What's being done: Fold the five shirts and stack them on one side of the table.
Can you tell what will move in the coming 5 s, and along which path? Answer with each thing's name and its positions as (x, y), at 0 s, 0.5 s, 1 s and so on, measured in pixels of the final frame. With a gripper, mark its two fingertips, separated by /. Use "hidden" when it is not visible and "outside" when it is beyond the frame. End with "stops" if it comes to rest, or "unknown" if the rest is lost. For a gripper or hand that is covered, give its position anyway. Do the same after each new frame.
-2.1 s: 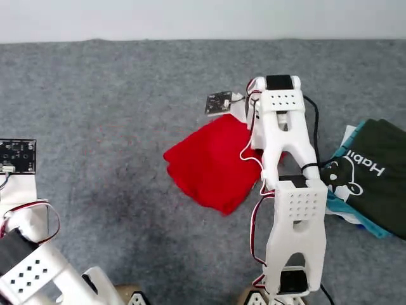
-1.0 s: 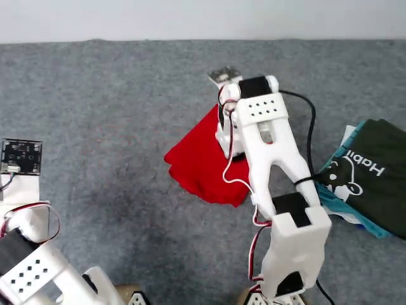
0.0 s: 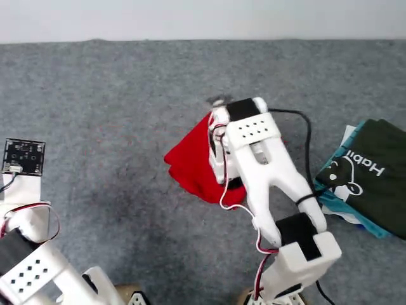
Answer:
folded red shirt: (225, 154) (225, 154) (225, 153) (229, 152) (249, 146) (300, 129) (348, 138) (371, 158) (379, 165) (379, 168) (379, 170)
right gripper: (229, 149)/(248, 136) (233, 144)/(248, 136) (238, 139)/(248, 136) (244, 131)/(250, 132) (258, 113)/(265, 114) (310, 96)/(317, 98) (367, 108)/(373, 111) (391, 146)/(397, 150) (397, 159)/(402, 164) (393, 166)/(403, 174) (377, 149)/(392, 157)

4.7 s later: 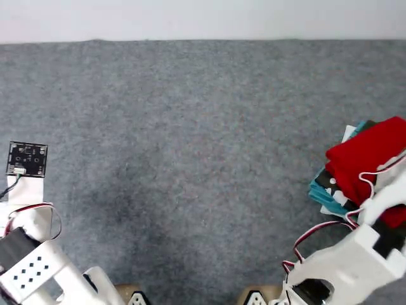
left gripper: (37, 202)/(43, 202) (37, 202)/(43, 202) (39, 203)/(44, 203) (48, 184)/(54, 182) (98, 173)/(104, 170) (111, 182)/(117, 181) (116, 198)/(122, 197) (119, 210)/(125, 210) stops
right gripper: (391, 173)/(403, 183) (368, 133)/(384, 140) (353, 151)/(363, 152) (346, 163)/(354, 165) (329, 184)/(335, 186) (319, 197)/(326, 199) (312, 209)/(318, 211) (306, 218)/(311, 220) stops

